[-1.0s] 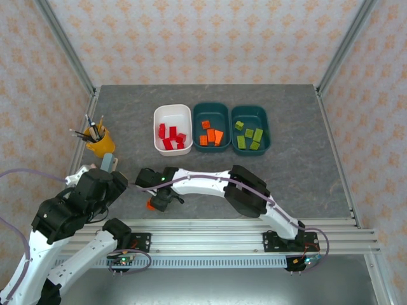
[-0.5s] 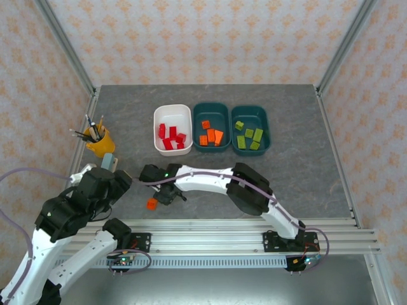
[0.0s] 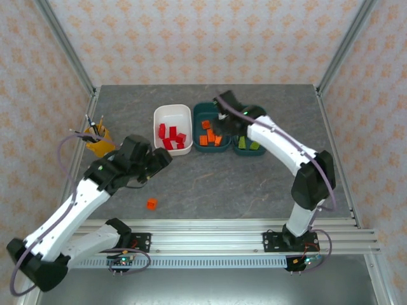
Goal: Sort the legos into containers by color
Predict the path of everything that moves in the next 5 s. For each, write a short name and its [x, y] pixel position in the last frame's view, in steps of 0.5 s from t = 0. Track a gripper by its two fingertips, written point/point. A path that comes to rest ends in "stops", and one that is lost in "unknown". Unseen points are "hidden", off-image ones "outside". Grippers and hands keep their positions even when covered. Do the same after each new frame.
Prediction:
orange lego brick: [151, 204] [151, 204] [151, 204] [151, 204] [151, 204] [151, 204] [152, 204] [158, 198] [179, 170] [200, 142] [218, 121]
robot's left gripper: [153, 170]/[168, 158] [186, 136]/[201, 126] [195, 128]/[211, 119] [168, 128]/[186, 119] [118, 166]/[136, 155] [107, 186]/[126, 177] [110, 189]/[128, 181] [110, 190]/[129, 182] [133, 180]/[150, 171] [162, 154]/[175, 140] [176, 124]/[189, 111]
robot's right gripper: [216, 129]/[222, 129] [245, 119]/[251, 120] [246, 120]/[256, 123] [223, 116]/[236, 117] [169, 176]/[185, 174] [145, 200]/[163, 201] [146, 203]/[160, 205] [154, 202]/[161, 203] [192, 150]/[198, 152] [213, 119]/[219, 121] [214, 118]/[221, 120]

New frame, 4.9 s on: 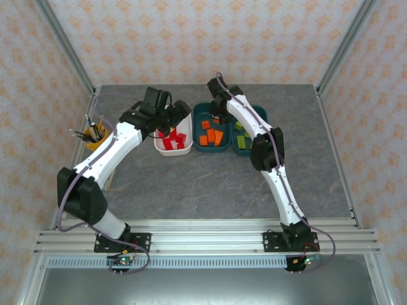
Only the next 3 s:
robot's left gripper: [175, 125]/[188, 112] [176, 123]/[190, 111] [155, 144]/[176, 132] [124, 148]/[150, 145] [122, 146]/[144, 144] stops
robot's right gripper: [215, 118]/[221, 119] [210, 114]/[221, 118] [240, 116]/[264, 123] [284, 149]/[309, 158] [283, 144]/[305, 151] [280, 144]/[301, 151] [281, 138]/[302, 146]

